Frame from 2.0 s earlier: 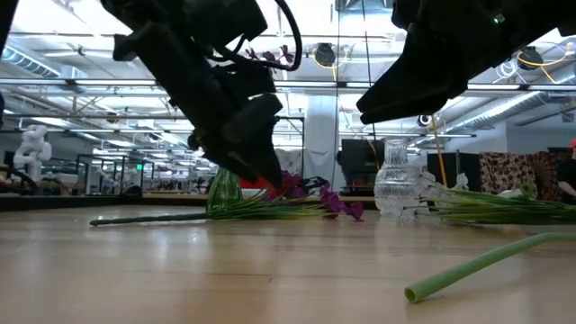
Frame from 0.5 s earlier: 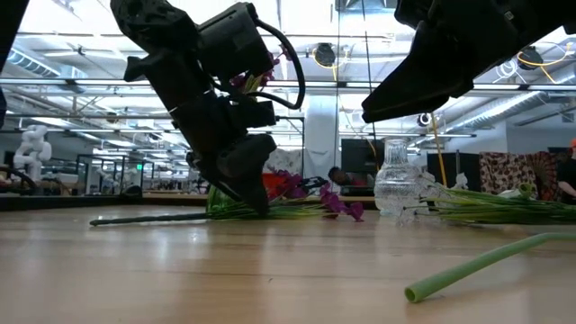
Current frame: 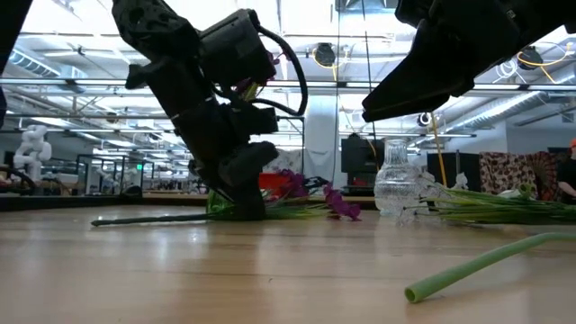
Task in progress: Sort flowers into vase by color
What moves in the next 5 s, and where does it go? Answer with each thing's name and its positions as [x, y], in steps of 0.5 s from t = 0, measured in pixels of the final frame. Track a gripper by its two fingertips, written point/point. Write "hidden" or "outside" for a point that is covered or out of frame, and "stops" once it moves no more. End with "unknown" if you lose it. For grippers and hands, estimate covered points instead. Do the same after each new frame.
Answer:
purple flower bunch: [265, 205] [274, 143] [283, 80] [292, 18] [290, 5] [284, 2] [277, 2] [272, 2] [267, 2] [273, 3] [284, 4]
robot's left gripper: [254, 216]/[261, 219] [264, 211]/[266, 212] [277, 132]/[279, 131] [310, 21]/[312, 19] outside outside outside outside outside outside outside
robot's right gripper: [365, 105]/[364, 118] [381, 100]/[374, 114] [392, 84]/[380, 104] outside/[320, 44] [275, 25]/[286, 61] outside/[277, 28] outside/[275, 3] outside outside outside [263, 4]/[263, 4]

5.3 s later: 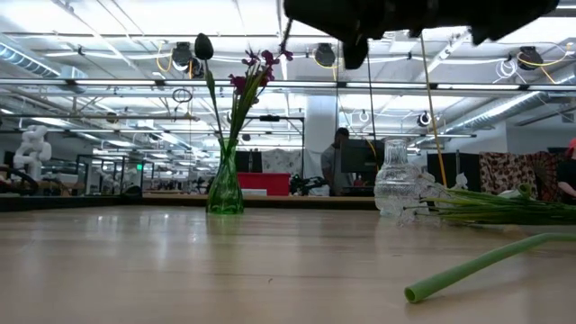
purple flower bunch: [292, 5] [327, 5] [330, 5] [332, 6] [334, 8] [335, 9] [335, 9] [316, 6] [283, 3] [258, 8] [239, 18]
robot's right gripper: [286, 9]/[286, 9] [318, 21]/[318, 21] [321, 31]/[321, 31] [323, 42]/[323, 42] [325, 50]/[325, 50] [325, 50]/[325, 50] [325, 50]/[325, 50] [323, 44]/[327, 50] [335, 41]/[337, 56] [350, 27]/[348, 46] [352, 65]/[350, 82]

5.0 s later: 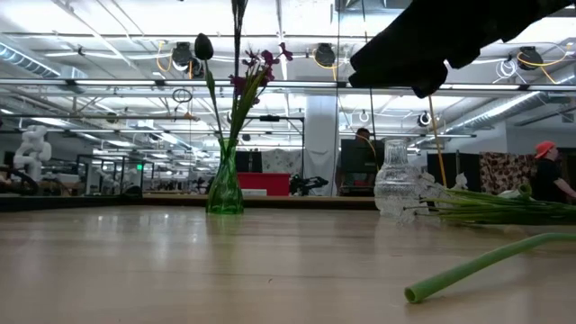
purple flower bunch: [239, 18] [222, 31] [225, 43] [228, 50] [230, 56] [230, 62] [230, 68] [229, 73] [227, 76] stops
robot's left gripper: outside outside [228, 12]/[229, 12] [231, 18]/[232, 17] [232, 25]/[233, 24] [233, 42]/[234, 42] [234, 43]/[235, 43] [232, 56]/[234, 56] [226, 68]/[232, 68] [216, 83]/[227, 84] [207, 71]/[219, 70]
robot's right gripper: [352, 65]/[350, 82] [329, 62]/[330, 78] [312, 77]/[315, 84] [304, 82]/[308, 87] [302, 85]/[307, 89] [302, 84]/[306, 91] stops

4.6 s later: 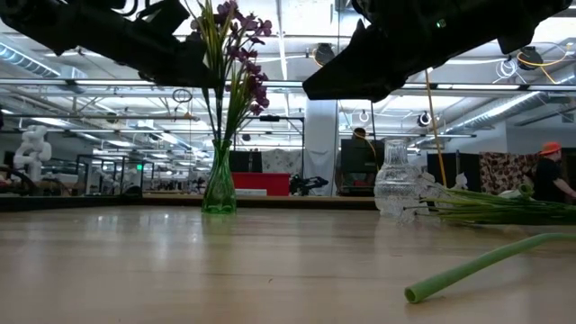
purple flower bunch: [226, 77] [224, 74] [222, 71] [220, 70] [220, 77] [220, 85] [219, 88] stops
robot's left gripper: [213, 83]/[224, 84] [209, 65]/[221, 63] [216, 58]/[220, 58] [220, 65]/[220, 65] [218, 80]/[219, 80] [215, 91]/[216, 91] [208, 100]/[212, 100] [195, 114]/[209, 114] [192, 126]/[202, 118] [189, 122]/[195, 108] [203, 145]/[206, 131]
robot's right gripper: [304, 87]/[307, 95] [304, 88]/[307, 95] [304, 88]/[307, 95] [304, 88]/[307, 95] [304, 88]/[307, 95] [304, 88]/[308, 95] [304, 88]/[308, 95] [308, 97]/[311, 103] [309, 100]/[313, 107] [362, 153]/[362, 164] [462, 106]/[455, 134]

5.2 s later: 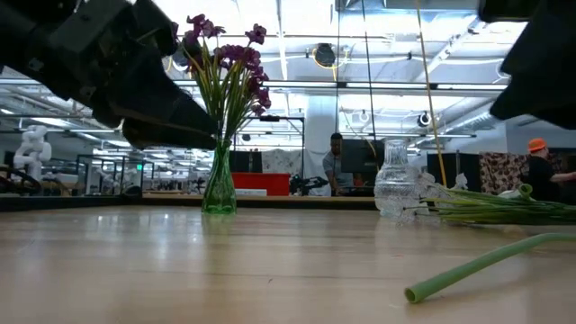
white tulip with long green stem: [531, 236] [531, 236] [531, 236] [543, 226] [520, 224] [504, 218] [511, 203] [487, 146] [455, 78] hidden hidden
robot's left gripper: [215, 145]/[215, 129] [219, 123]/[213, 100] [217, 122]/[210, 99] [217, 122]/[210, 99] [217, 122]/[210, 98] [217, 121]/[210, 98] [217, 121]/[210, 98] [225, 102]/[220, 73] [249, 59]/[246, 23] [259, 6]/outside outside
robot's right gripper: [501, 74]/[491, 112] [557, 106]/[550, 139] [509, 138]/[521, 160] [514, 161]/[530, 185] [510, 198]/[530, 220] [485, 201]/[501, 215] [481, 184]/[482, 185] [455, 138]/[455, 138] [396, 62]/[396, 62] outside outside

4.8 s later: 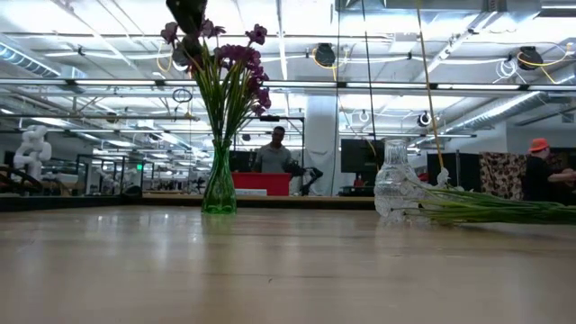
white tulip with long green stem: hidden hidden hidden hidden hidden [310, 2] [302, 6] [297, 9] [297, 9] [300, 6] [347, 5]

